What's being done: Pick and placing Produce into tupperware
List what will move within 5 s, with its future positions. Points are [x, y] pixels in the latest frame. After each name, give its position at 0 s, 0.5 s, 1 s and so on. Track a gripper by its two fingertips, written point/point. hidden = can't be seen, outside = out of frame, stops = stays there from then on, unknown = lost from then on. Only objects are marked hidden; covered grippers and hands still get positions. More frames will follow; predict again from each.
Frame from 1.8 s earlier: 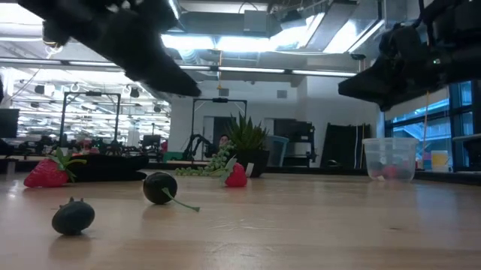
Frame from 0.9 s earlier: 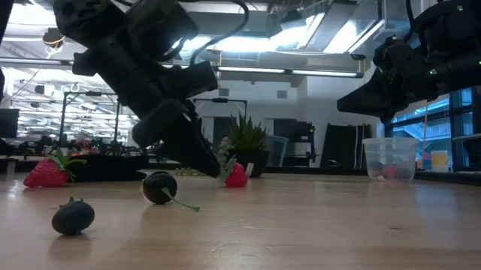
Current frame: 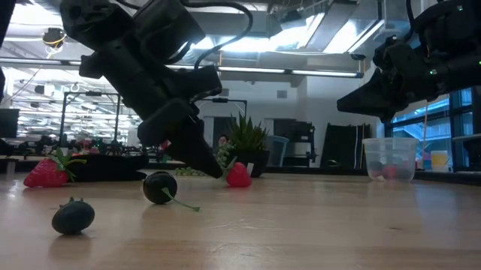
small red strawberry: [238, 175] [239, 174] [261, 135] [283, 97] [296, 70] [300, 63] [301, 64] [299, 67] [299, 73] [311, 90] [360, 109]
robot's left gripper: [221, 174]/[222, 176] [222, 177]/[222, 177] [236, 148]/[236, 149] [267, 103]/[267, 103] [284, 74]/[284, 74] [285, 71]/[285, 71] [285, 71]/[285, 71] [285, 72]/[285, 72] [284, 74]/[285, 75] [259, 100]/[263, 104] [235, 124]/[239, 129]
robot's right gripper: [337, 104]/[337, 108] [337, 104]/[337, 108] [337, 105]/[337, 109] [340, 67]/[336, 73] [342, 59]/[333, 74] [329, 50]/[319, 68] [283, 59]/[278, 71] [281, 64]/[278, 72] [281, 69]/[279, 74] [289, 92]/[291, 96] [349, 116]/[356, 118]

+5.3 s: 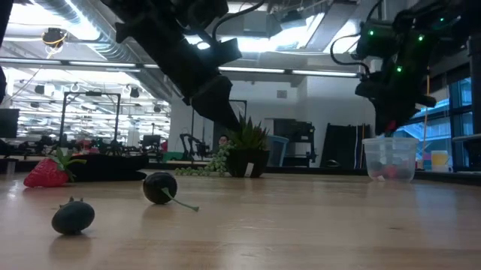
small red strawberry: [389, 126] [398, 140] [396, 161] [396, 166] stops
dark cherry with green stem: [161, 188] [161, 188] [161, 188] [161, 188] [161, 188] [161, 188] [161, 188] [161, 188] [164, 188] [170, 188] [175, 180]
robot's left gripper: [235, 124]/[239, 129] [235, 124]/[239, 129] [235, 124]/[239, 129] [235, 124]/[239, 129] [240, 131]/[239, 135] [217, 123]/[197, 113] [205, 128]/[186, 117] [208, 138]/[178, 121] [198, 173]/[155, 174] [192, 200]/[160, 206] [187, 201]/[172, 204]
robot's right gripper: [378, 134]/[386, 135] [386, 148]/[394, 148] [382, 147]/[391, 147] [376, 145]/[389, 145] [323, 95]/[328, 102] [311, 86]/[312, 96] [300, 108]/[303, 116] stops

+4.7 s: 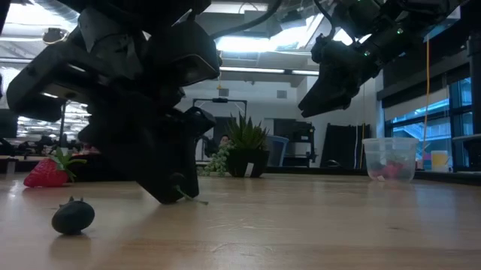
dark cherry with green stem: [173, 187] [176, 175] [236, 121] [248, 103] [259, 85] [271, 67] [271, 65] [271, 67] [282, 92] [326, 124] [373, 132]
robot's left gripper: [189, 201]/[164, 206] [193, 185]/[178, 189] [248, 122]/[245, 129] [272, 79]/[273, 88] [278, 65]/[281, 73] [277, 63]/[280, 71] [278, 60]/[281, 68] [278, 59]/[281, 68] [272, 70]/[275, 80] [259, 90]/[263, 104] [259, 90]/[263, 104]
robot's right gripper: [300, 108]/[303, 116] [300, 106]/[303, 115] [294, 75]/[296, 95] [291, 60]/[294, 86] [289, 54]/[291, 77] [291, 53]/[291, 70] [291, 56]/[291, 63] [291, 60]/[291, 60] [294, 88]/[294, 88] [337, 119]/[337, 119] [387, 119]/[387, 119]

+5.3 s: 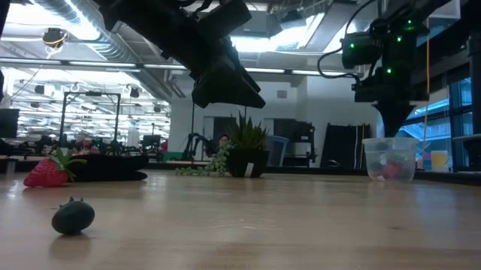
dark cherry with green stem: [383, 147] [385, 158] [382, 164] stops
robot's left gripper: [259, 90]/[263, 104] [259, 90]/[263, 104] [259, 90]/[263, 104] [254, 74]/[249, 82] [225, 80]/[199, 65] [171, 93]/[125, 61] [153, 173]/[75, 160] [136, 236]/[0, 264] outside outside [126, 246]/[110, 251]
robot's right gripper: [390, 137]/[391, 136] [391, 145]/[391, 145] [388, 146]/[392, 145] [327, 105]/[334, 108] [285, 65]/[287, 74] [296, 58]/[295, 71] stops

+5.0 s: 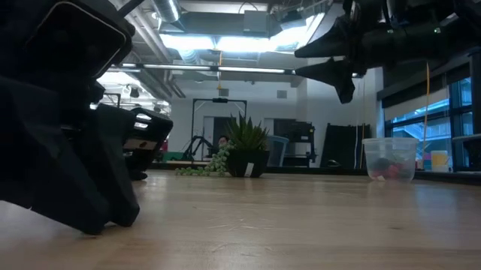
robot's left gripper: [126, 246]/[110, 251] [213, 166]/[209, 170] [266, 68]/[266, 71] [279, 58]/[279, 61] [280, 49]/[281, 53] [271, 66]/[272, 70] [272, 62]/[273, 66] [272, 60]/[273, 65] [274, 53]/[275, 57] stops
robot's right gripper: [295, 56]/[296, 72] [299, 52]/[298, 74] [296, 55]/[297, 76] [286, 36]/[286, 57] [258, 37]/[259, 57] [259, 38]/[260, 54] [260, 46]/[262, 61] [260, 42]/[262, 64] [259, 40]/[263, 72] [259, 45]/[262, 68] [260, 53]/[261, 60]

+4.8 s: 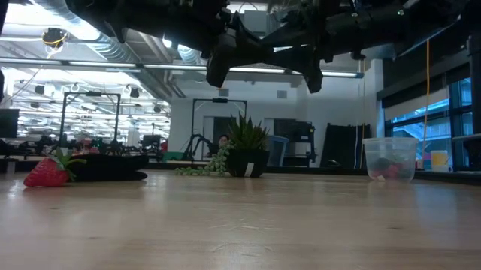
dark blueberry: [267, 54] [268, 54] [272, 59] [286, 76] [338, 102] [379, 131] [396, 161] [399, 169] stops
robot's left gripper: [274, 50]/[275, 54] [274, 50]/[275, 54] [273, 52]/[275, 59] [275, 44]/[278, 55] [262, 90]/[262, 98] [263, 103]/[261, 107] [263, 103]/[261, 107] [197, 114]/[193, 112] [143, 94]/[128, 83] [112, 125]/[113, 118] [84, 164]/[86, 162]
robot's right gripper: [259, 49]/[261, 62] [260, 53]/[261, 60] [261, 62]/[261, 67] [267, 86]/[268, 89] [342, 108]/[343, 110] [384, 136]/[386, 136] [382, 146]/[390, 146] [338, 104]/[348, 109] [313, 92]/[321, 99] [304, 108]/[312, 114] [302, 107]/[311, 112]

